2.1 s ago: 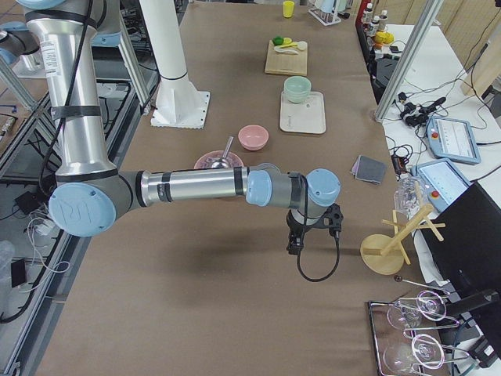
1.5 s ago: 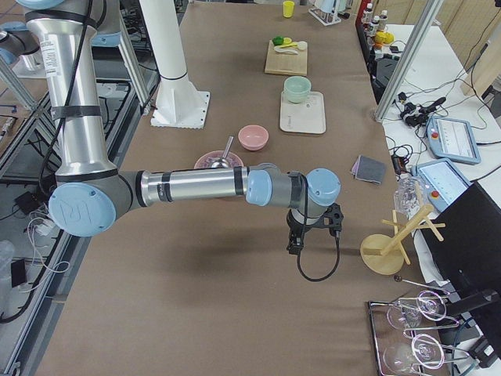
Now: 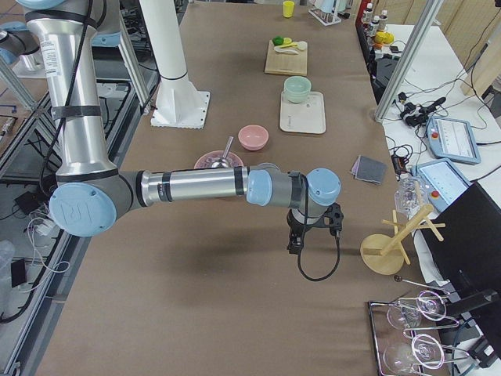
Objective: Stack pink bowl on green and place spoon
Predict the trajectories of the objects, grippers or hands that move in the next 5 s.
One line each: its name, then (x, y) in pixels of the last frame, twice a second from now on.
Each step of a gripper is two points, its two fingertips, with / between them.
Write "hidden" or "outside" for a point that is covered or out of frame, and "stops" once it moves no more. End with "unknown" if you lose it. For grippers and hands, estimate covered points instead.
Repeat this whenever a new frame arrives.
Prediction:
small pink bowl: (253, 137) (253, 137) (253, 137) (253, 137) (253, 137) (253, 137) (253, 137) (253, 137) (257, 133) (260, 129) (266, 119)
robot's left gripper: outside/(289, 1) outside/(289, 1) outside outside outside (298, 1)/(297, 6) (300, 10)/(300, 14) (302, 18)/(303, 23) (303, 20)/(304, 25) stops
robot's right gripper: (291, 221)/(290, 247) (291, 221)/(290, 247) (295, 215)/(296, 242) (314, 173)/(321, 196) (311, 140)/(318, 161) (297, 124)/(304, 143) (281, 122)/(288, 140) (270, 128)/(276, 145) (265, 137)/(268, 147) (264, 144)/(264, 145) (265, 137)/(265, 138)

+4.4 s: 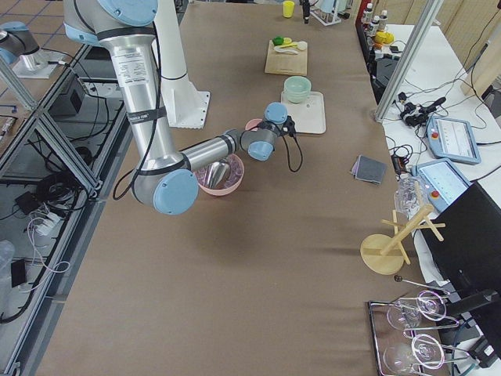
small pink bowl: (259, 131) (265, 121) (271, 112) hidden hidden hidden hidden (302, 86) (302, 86) stops
robot's left gripper: (303, 21)/(304, 25) (303, 22)/(304, 26) (301, 35)/(302, 40) (297, 41)/(297, 48) (293, 44)/(293, 50) (290, 47)/(289, 53) (288, 49)/(287, 54) (287, 51)/(287, 55) (286, 53)/(286, 55) (286, 52)/(286, 54) (288, 46)/(288, 47)
robot's right gripper: (265, 144)/(265, 145) (264, 140)/(264, 140) (273, 128)/(273, 129) (283, 117)/(283, 117) (291, 110)/(291, 111) (297, 105)/(296, 105) (300, 100)/(300, 100) (300, 97)/(300, 98) (300, 97)/(300, 98) (300, 96)/(299, 96) (299, 92)/(299, 93)

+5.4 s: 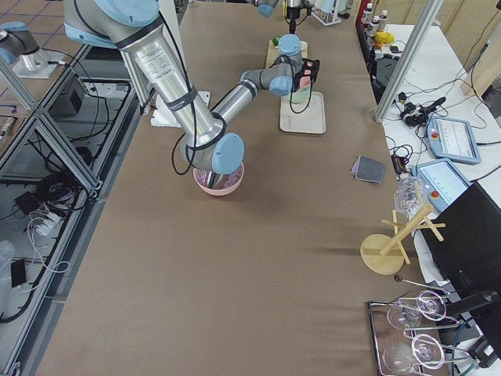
robot's left gripper: (290, 44)/(290, 44) (290, 43)/(290, 44) (290, 43)/(290, 44) (290, 43)/(290, 44) (290, 44)/(290, 45) (290, 44)/(290, 45) (290, 44)/(290, 45) (290, 44)/(290, 45) (290, 45)/(290, 45) (292, 45)/(291, 45) (302, 51)/(303, 51)

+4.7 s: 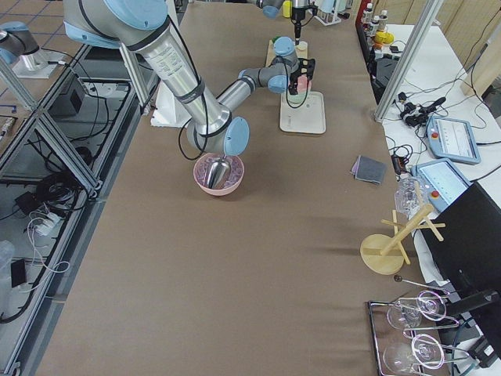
robot's left gripper: (295, 45)/(295, 46) (305, 55)/(305, 55) (310, 70)/(310, 70) (310, 72)/(310, 73) (305, 58)/(306, 60) (314, 24)/(315, 27) (312, 2)/(310, 10) outside/(302, 3) outside/(292, 5) outside/(289, 3) outside/(287, 2)
robot's right gripper: (300, 77)/(296, 93) (303, 83)/(300, 100) (307, 94)/(304, 112) (310, 98)/(306, 116) (314, 104)/(310, 122) (316, 139)/(313, 157) (305, 184)/(307, 203) (287, 223)/(289, 248) (279, 231)/(278, 258) (281, 225)/(279, 253) (281, 225)/(279, 253)

